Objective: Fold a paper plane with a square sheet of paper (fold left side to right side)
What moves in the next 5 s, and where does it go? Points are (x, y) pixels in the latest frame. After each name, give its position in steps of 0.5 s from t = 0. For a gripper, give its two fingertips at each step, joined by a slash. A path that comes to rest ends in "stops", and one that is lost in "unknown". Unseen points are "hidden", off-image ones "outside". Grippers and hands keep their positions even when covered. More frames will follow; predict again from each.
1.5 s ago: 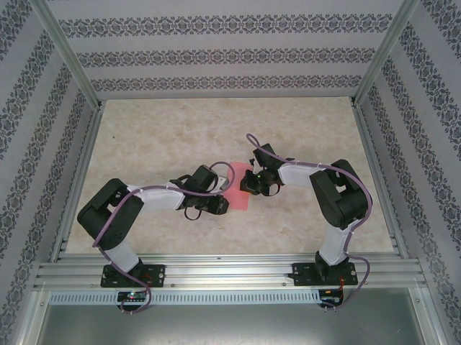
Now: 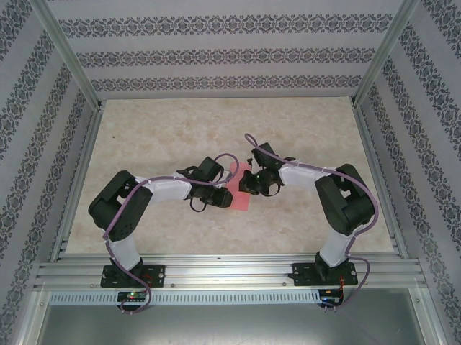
pink paper sheet: (238, 185) (238, 185) (238, 186) (239, 187) (238, 186) (238, 186) (238, 186) (238, 186) (240, 183) (246, 164) (253, 146)
robot's left gripper: (225, 202)/(229, 203) (224, 202)/(229, 203) (224, 202)/(228, 203) (221, 200)/(228, 202) (218, 183)/(228, 184) (226, 183)/(233, 184) (228, 184)/(229, 184) (226, 182)/(228, 182) (224, 181)/(229, 182) (210, 164)/(224, 165) (188, 152)/(208, 147)
robot's right gripper: (239, 191)/(240, 191) (235, 194)/(236, 194) (247, 189)/(248, 189) (253, 186)/(255, 187) (262, 178)/(271, 183) (263, 177)/(273, 183) (257, 179)/(265, 184) (244, 178)/(252, 183) (239, 181)/(244, 185) (240, 182)/(242, 183) (256, 153)/(256, 153)

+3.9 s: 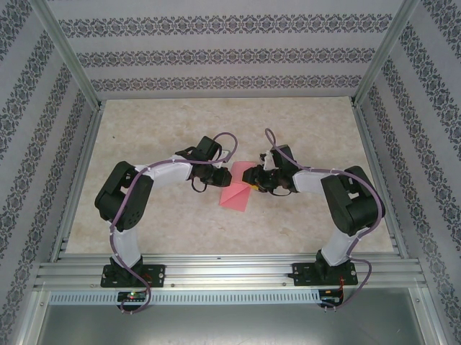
pink paper sheet: (238, 186) (245, 168) (252, 150) (252, 132) (249, 115) (245, 114) (236, 141) (229, 166) (230, 175) (230, 182) (230, 182)
robot's left gripper: (225, 182)/(229, 182) (214, 169)/(226, 170) (189, 158)/(211, 155) (211, 126)/(220, 120) (231, 120)/(234, 115) (232, 119)/(233, 118) (225, 147)/(226, 148) (224, 169)/(224, 169) (235, 184)/(244, 193) (212, 165)/(228, 167) (213, 178)/(225, 174)
robot's right gripper: (240, 180)/(246, 184) (240, 182)/(242, 184) (250, 164)/(250, 164) (261, 113)/(261, 113) (256, 107)/(256, 107) (258, 109)/(258, 110) (297, 133)/(303, 140) (305, 159)/(312, 165) (307, 163)/(314, 170) (275, 165)/(281, 170) (258, 162)/(264, 167)

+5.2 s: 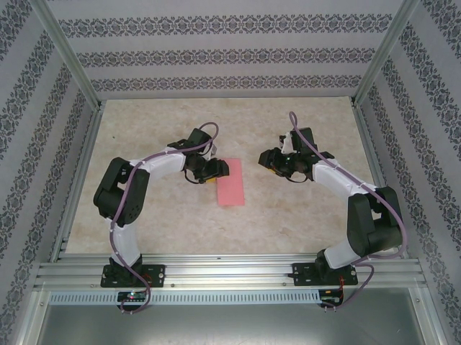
robot's left gripper: (215, 180)/(226, 175) (219, 179)/(223, 178) (221, 179)/(222, 179) (221, 180)/(221, 180) (221, 179)/(222, 179) (222, 179)/(222, 179) (221, 179)/(222, 178) (209, 174)/(214, 172) (225, 168)/(229, 167) (226, 174)/(229, 173) (226, 174)/(229, 173)
robot's right gripper: (258, 162)/(264, 167) (256, 170)/(262, 173) (230, 206)/(239, 198) (215, 215)/(223, 204) (215, 210)/(221, 201) (223, 198)/(223, 198) (228, 196)/(228, 196) (226, 200)/(226, 200) (226, 201)/(226, 201) (227, 198)/(227, 198) (234, 193)/(234, 193)

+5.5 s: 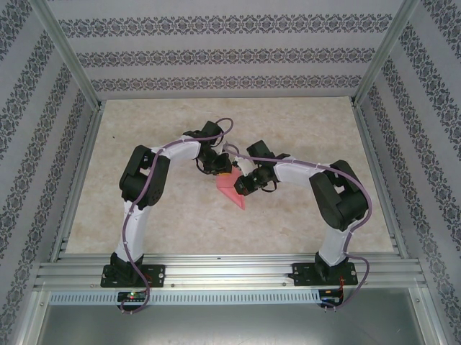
robot's left gripper: (227, 174)/(229, 174) (227, 174)/(230, 174) (227, 175)/(230, 174) (227, 175)/(230, 174) (228, 175)/(231, 174) (228, 175)/(231, 174) (228, 175)/(231, 174) (228, 171)/(234, 170) (223, 168)/(226, 166) (227, 180)/(231, 177) (231, 186)/(234, 184)

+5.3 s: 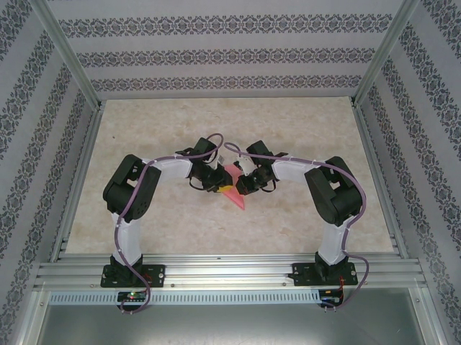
robot's right gripper: (238, 192)/(238, 192) (236, 192)/(238, 192) (237, 182)/(240, 181) (230, 204)/(233, 203) (231, 207)/(234, 206) (233, 208)/(235, 208) (241, 215)/(242, 215) (230, 197)/(231, 197) (235, 204)/(236, 204) (241, 208)/(242, 208) (236, 208)/(237, 208)

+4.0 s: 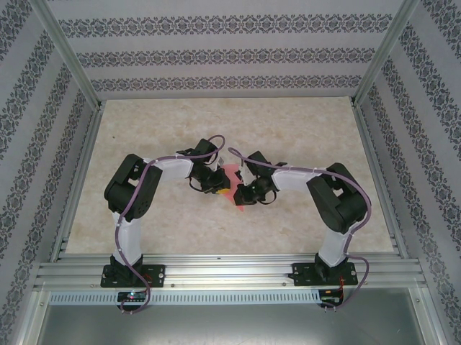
robot's left gripper: (226, 191)/(229, 190) (226, 191)/(229, 190) (227, 191)/(229, 190) (227, 191)/(229, 190) (225, 190)/(228, 189) (234, 198)/(236, 198) (235, 201)/(237, 200) (229, 198)/(231, 197) (216, 187)/(219, 186) (205, 177)/(210, 174) (204, 183)/(212, 179)
robot's right gripper: (235, 205)/(236, 205) (241, 207)/(242, 207) (236, 208)/(237, 208) (240, 209)/(241, 209) (241, 210)/(241, 210) (240, 210)/(241, 210) (241, 210)/(241, 210) (240, 210)/(241, 210) (240, 210)/(241, 210) (241, 209)/(244, 209) (241, 188)/(246, 188)

